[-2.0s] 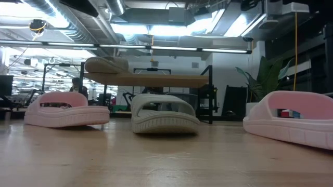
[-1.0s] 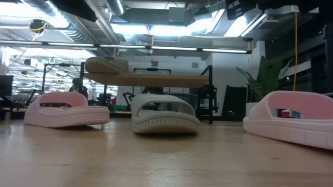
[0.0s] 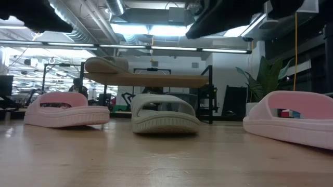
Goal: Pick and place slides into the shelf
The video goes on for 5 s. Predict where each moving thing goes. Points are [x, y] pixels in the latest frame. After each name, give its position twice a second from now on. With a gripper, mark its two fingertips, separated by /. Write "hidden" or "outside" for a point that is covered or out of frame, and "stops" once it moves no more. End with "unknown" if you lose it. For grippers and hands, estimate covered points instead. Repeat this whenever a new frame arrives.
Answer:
beige slide sandal: [165, 114] [165, 114] [165, 114] [164, 113] [162, 111] [158, 113] [159, 112] [157, 109] [154, 75] [150, 35] [147, 27]
robot's left gripper: [72, 29]/[61, 22] [69, 34]/[57, 27] stops
robot's right gripper: [190, 37]/[186, 37] [180, 78]/[175, 71] [178, 98]/[175, 87] [176, 110]/[174, 97] [171, 102]/[172, 89] [166, 109]/[168, 98] [167, 104]/[169, 98] [167, 98]/[167, 98] [152, 51]/[152, 51] outside outside

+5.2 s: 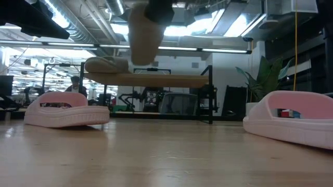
beige slide sandal: [146, 33] [153, 46] [155, 49] [154, 49] [154, 51] [151, 55] [148, 59] [145, 60] [141, 61] [139, 62] [137, 62]
robot's right gripper: [153, 16]/[153, 16] [158, 31]/[158, 31] [158, 34]/[159, 34] [158, 35]/[158, 35] [159, 39]/[159, 38] [154, 43]/[155, 43] [154, 50]/[154, 50] [152, 50]/[152, 50] [147, 51]/[147, 51] [144, 52]/[144, 52] [144, 53]/[144, 53]

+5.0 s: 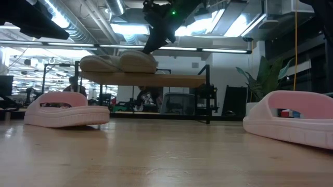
robot's left gripper: [68, 36]/[56, 28] [65, 37]/[52, 29] [65, 37]/[52, 29] [66, 36]/[53, 28] [102, 25]/[97, 20] [126, 14]/[121, 5] [140, 55]/[138, 50] [143, 60]/[143, 58] [146, 49]/[145, 45] [141, 5]/outside outside
robot's right gripper: [144, 53]/[144, 53] [140, 50]/[143, 52] [143, 25]/[147, 28] [162, 49]/[162, 49] [179, 33]/[179, 33] [189, 30]/[189, 30] [190, 33]/[190, 33] [190, 33]/[190, 33] [190, 33]/[190, 33] [194, 25]/[194, 25] outside

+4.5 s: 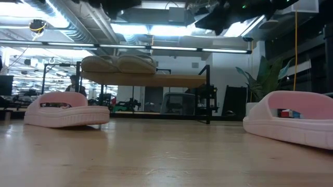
robot's left gripper: [141, 5]/outside outside outside outside outside outside outside [79, 16]/[83, 13] [60, 47]/[65, 51] [59, 56]/[65, 61] [41, 67]/[46, 75]
robot's right gripper: [194, 25]/[194, 25] outside outside outside outside outside [221, 10]/[221, 11] [219, 26]/[219, 26] [220, 35]/[220, 35] [221, 38]/[221, 39] [221, 40]/[221, 40]

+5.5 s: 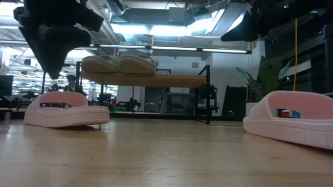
robot's left gripper: [47, 70]/[54, 78] [54, 71]/[61, 78] [53, 73]/[61, 81] [52, 81]/[57, 92] [41, 87]/[46, 99] [40, 88]/[45, 100] [43, 94]/[44, 97] [43, 95]/[44, 95] [55, 88]/[55, 88] [59, 81]/[59, 81] [63, 81]/[63, 81]

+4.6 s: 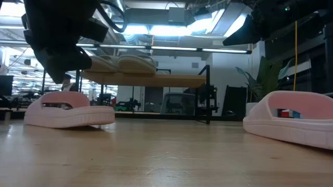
robot's left gripper: [59, 81]/[59, 81] [64, 81]/[64, 81] [64, 82]/[64, 82] [62, 80]/[65, 83] [65, 78]/[68, 84] [67, 77]/[71, 86] [66, 75]/[72, 89] [53, 84]/[62, 98] [50, 87]/[60, 102] [49, 89]/[54, 98] [48, 90]/[52, 97]
robot's right gripper: [223, 44]/[223, 44] [223, 44]/[223, 44] [224, 44]/[224, 44] [224, 44]/[224, 44] [224, 44]/[224, 44] [222, 51]/[222, 51] stops

